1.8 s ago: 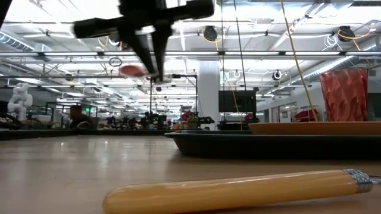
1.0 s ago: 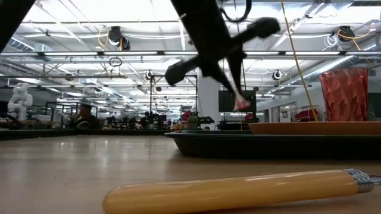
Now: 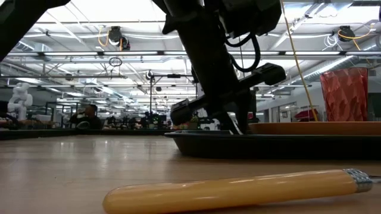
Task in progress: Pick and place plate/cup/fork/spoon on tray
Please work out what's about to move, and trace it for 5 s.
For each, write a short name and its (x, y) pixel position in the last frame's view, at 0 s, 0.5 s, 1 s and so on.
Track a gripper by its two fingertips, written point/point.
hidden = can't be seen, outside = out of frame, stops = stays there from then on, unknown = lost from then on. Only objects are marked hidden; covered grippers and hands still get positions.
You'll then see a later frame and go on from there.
left gripper: (238, 137)/(245, 136) (237, 140)/(244, 139) (232, 137)/(242, 136) (223, 131)/(239, 128) (223, 124)/(232, 121) (226, 127)/(232, 126) (225, 136)/(231, 138) (230, 139)/(236, 142) (233, 139)/(240, 142) (231, 140)/(237, 142) (228, 141)/(234, 143)

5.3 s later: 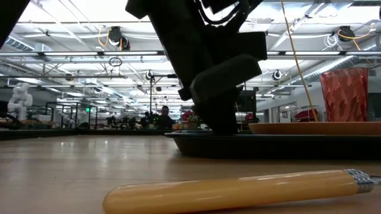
fork with red handle: hidden (217, 140) (211, 140) (208, 140) (207, 140) (214, 140) (221, 140) stops
black tray: (281, 145) (277, 145) (271, 145) stops
orange plate: (320, 129) (318, 129) (313, 129) stops
left gripper: (226, 141)/(233, 143) (227, 141)/(233, 142) (210, 140)/(216, 142) (204, 140)/(210, 142) (202, 140)/(207, 141) (209, 139)/(214, 140) (213, 137)/(217, 138) (208, 123)/(212, 123) (231, 77)/(236, 78) (258, 38)/(264, 42) outside

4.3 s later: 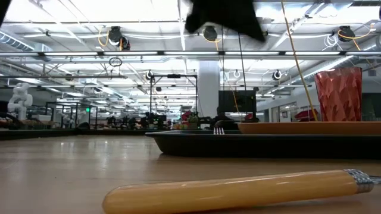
spoon with yellow handle: (253, 190) (253, 190) (253, 190) (253, 190) (253, 190) (257, 181) (247, 145) (226, 96) (205, 47) (191, 68) (186, 86)
left gripper: (258, 38)/(264, 42) outside (176, 18)/(220, 0) (295, 93)/(335, 74) (321, 151)/(380, 158) (306, 176)/(353, 191) (285, 151)/(310, 158) (252, 103)/(268, 104) (218, 54)/(226, 51) (199, 73)/(207, 72) (189, 91)/(197, 91)

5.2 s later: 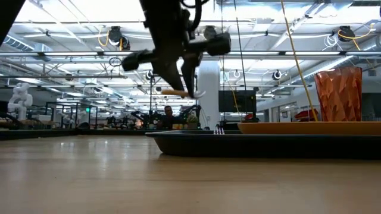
spoon with yellow handle: (183, 94) (189, 115) (192, 132) (193, 139) stops
left gripper: (183, 97)/(192, 98) (188, 118)/(197, 118) (190, 134)/(199, 134) (193, 117)/(204, 114) (198, 80)/(212, 73) (202, 38)/(217, 30) (201, 5)/(210, 2) (185, 22)/(189, 17) (167, 53)/(171, 48) (173, 80)/(182, 78) (180, 108)/(193, 107)
right gripper: outside outside outside outside outside outside outside (349, 11)/(357, 6) (348, 18)/(358, 13) (338, 29)/(347, 24) (333, 33)/(340, 30)

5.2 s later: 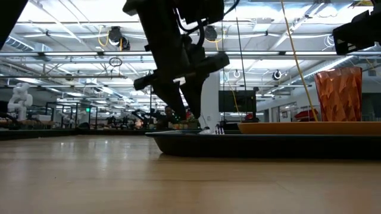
left gripper: (184, 120)/(198, 118) (186, 129)/(200, 127) (189, 137)/(203, 136) (194, 140)/(205, 139) (200, 138)/(207, 137) (194, 136)/(204, 135) (188, 134)/(201, 132) (189, 136)/(203, 134) (191, 124)/(206, 123) (193, 92)/(206, 90) (194, 60)/(206, 57)
right gripper: (333, 34)/(339, 32) (330, 29)/(336, 27) (327, 24)/(333, 22) (326, 19)/(331, 17) (326, 14)/(330, 12) (326, 14)/(330, 12) (326, 14)/(330, 12) (326, 14)/(330, 12) (326, 15)/(332, 13) (328, 17)/(335, 16) (330, 19)/(338, 18)

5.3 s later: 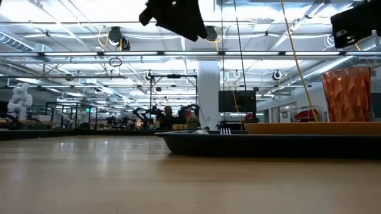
fork with red handle: (229, 140) (229, 140) (229, 140) (229, 140) (229, 140) (226, 140) (220, 141) stops
spoon with yellow handle: (199, 140) (199, 140) (199, 140) (199, 140) (199, 140) (196, 140) (190, 141) stops
black tray: (276, 144) (276, 144) (276, 144) (276, 144) (276, 144) (273, 144) (268, 146) stops
red faceted cup: (348, 100) (348, 100) (348, 100) (348, 100) (348, 100) (345, 100) (339, 100) stops
left gripper: (195, 41)/(205, 37) (188, 79)/(198, 74) (171, 118)/(178, 114) (170, 130)/(176, 125) (173, 135)/(179, 131) (170, 136)/(177, 131) (156, 128)/(166, 126) (146, 90)/(152, 84) (140, 65)/(144, 57) (142, 62)/(145, 55) (143, 59)/(147, 52)
right gripper: (332, 21)/(339, 19) (333, 50)/(340, 48) (329, 60)/(334, 58) (322, 57)/(326, 55) (316, 50)/(319, 48) (316, 50)/(319, 48) (316, 52)/(320, 51) (336, 44)/(343, 43) (342, 38)/(350, 36) (325, 33)/(333, 32) (308, 29)/(315, 28)

